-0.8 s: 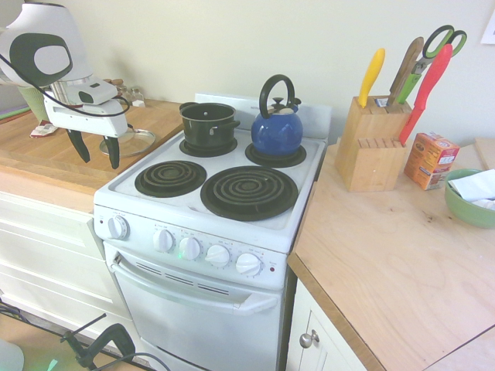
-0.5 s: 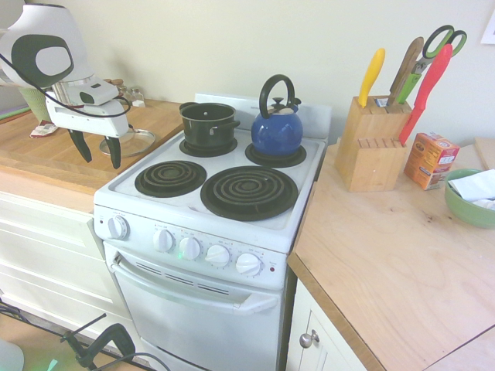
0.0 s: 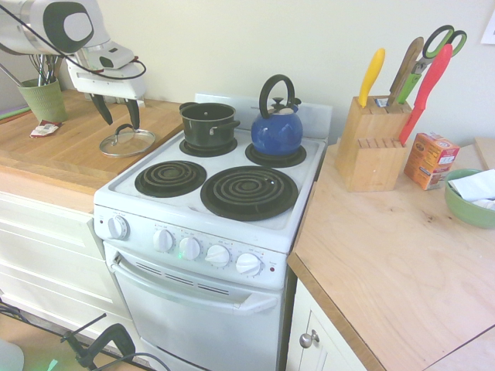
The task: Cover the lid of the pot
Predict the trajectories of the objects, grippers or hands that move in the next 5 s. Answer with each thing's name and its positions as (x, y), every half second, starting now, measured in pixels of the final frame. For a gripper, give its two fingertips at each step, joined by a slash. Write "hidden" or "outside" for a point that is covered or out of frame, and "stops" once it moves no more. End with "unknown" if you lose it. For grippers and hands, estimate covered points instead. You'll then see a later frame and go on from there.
glass pot lid: (128, 141) (128, 141) (128, 141) (128, 141) (130, 141) (133, 137) (142, 97) (171, 96) (200, 95) (205, 100) (206, 106)
gripper: (137, 127)/(113, 124) (134, 125)/(111, 122) (146, 135)/(124, 133) (140, 135)/(125, 133) (136, 135)/(129, 134) (133, 132)/(133, 132) (145, 89)/(145, 89) (193, 74)/(193, 74) (207, 85)/(207, 85) (209, 92)/(209, 92) (211, 100)/(211, 100)

